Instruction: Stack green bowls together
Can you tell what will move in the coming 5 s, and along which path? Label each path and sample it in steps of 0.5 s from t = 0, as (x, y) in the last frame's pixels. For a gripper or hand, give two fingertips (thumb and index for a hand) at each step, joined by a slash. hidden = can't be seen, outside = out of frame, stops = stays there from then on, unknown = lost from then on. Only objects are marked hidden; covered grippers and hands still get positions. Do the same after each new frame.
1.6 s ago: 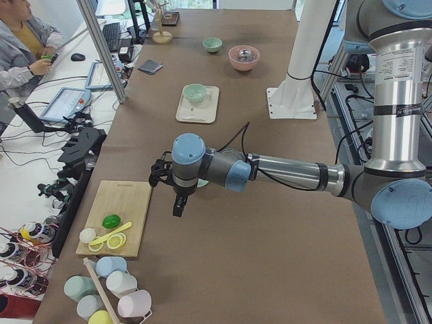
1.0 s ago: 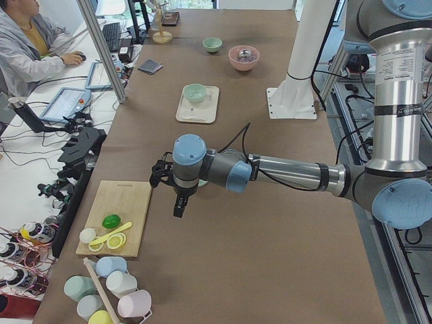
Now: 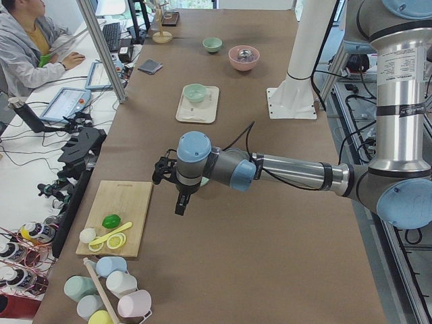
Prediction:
robot's left gripper: (181, 212)/(189, 190) (181, 211)/(189, 189) (182, 212)/(189, 190) (182, 214)/(189, 192) (182, 213)/(189, 191) (181, 212)/(189, 190) (180, 203)/(187, 182) (181, 193)/(187, 173) (182, 187)/(187, 168) (180, 184)/(185, 165) (180, 182)/(184, 163)
robot's right gripper: (212, 2)/outside (212, 2)/outside (212, 2)/outside (211, 2)/outside (211, 4)/outside (211, 6)/(209, 0) (209, 13)/(206, 8) (204, 28)/(202, 22) (203, 37)/(202, 32) (208, 40)/(207, 35) (211, 41)/(209, 37)

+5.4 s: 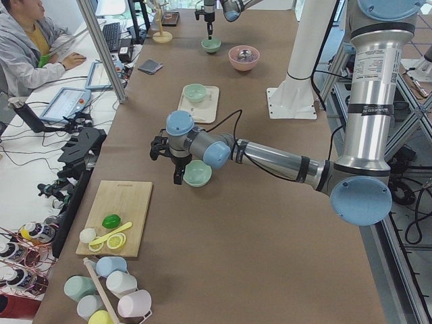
green bowl: (211, 45) (204, 51) (197, 57) (194, 66) (193, 77) (193, 84) (194, 87) (195, 89) stops
green bowl: (197, 173) (197, 173) (197, 173) (197, 173) (197, 173) (197, 173) (197, 173) (197, 173) (196, 171) (195, 168) (193, 164)
robot's left gripper: (180, 182)/(184, 163) (180, 182)/(184, 163) (182, 185)/(186, 166) (191, 188)/(194, 171) (192, 189)/(195, 174) (192, 189)/(195, 173) (191, 188)/(194, 172) (191, 187)/(194, 172) (194, 188)/(196, 176) (195, 189)/(197, 179) (194, 181)/(194, 180)
robot's right gripper: (210, 40)/(210, 40) (207, 39)/(207, 39) (198, 48)/(199, 48) (196, 63)/(196, 63) (196, 73)/(197, 72) (196, 79)/(197, 79) (198, 81)/(199, 81) (192, 77)/(197, 74) (188, 61)/(194, 57) (187, 54)/(193, 51) (185, 46)/(191, 43)

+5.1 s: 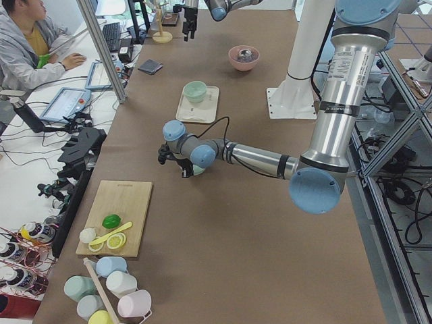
green bowl: (193, 163) (195, 128) (198, 94) (197, 82) (196, 80) (195, 83) (195, 86) stops
robot's left gripper: (191, 174)/(191, 173) (187, 128)/(187, 127) (199, 97)/(199, 97) (199, 88)/(199, 88) (196, 90)/(196, 89) (196, 90)/(196, 90) (192, 96)/(193, 88) (191, 110)/(192, 98) (185, 129)/(191, 117) (175, 170)/(187, 155) (183, 207)/(194, 188)
robot's right gripper: (186, 42)/(191, 40) (191, 34)/(195, 31) (198, 29)/(200, 25) (200, 29)/(201, 24) (201, 28)/(202, 24) (200, 28)/(202, 24) (200, 28)/(202, 24) (200, 26)/(201, 21) (201, 18)/(201, 13) (202, 14)/(200, 8) (205, 11)/(204, 6)

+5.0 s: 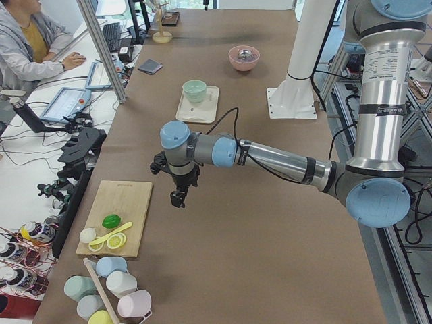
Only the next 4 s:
hand on the left: (80, 59)/(85, 57) (64, 61)/(69, 61) (49, 64)/(54, 66) (41, 65)/(45, 69) (41, 66)/(45, 69) (42, 67)/(46, 70) (44, 67)/(49, 70) (42, 64)/(46, 67) (39, 62)/(44, 65)
robot's left gripper: (183, 207)/(194, 188) (184, 217)/(194, 197) (185, 218)/(193, 196) (185, 227)/(192, 204) (185, 225)/(193, 201) (185, 223)/(194, 200) (186, 224)/(194, 200) (187, 226)/(195, 203) (187, 227)/(195, 203)

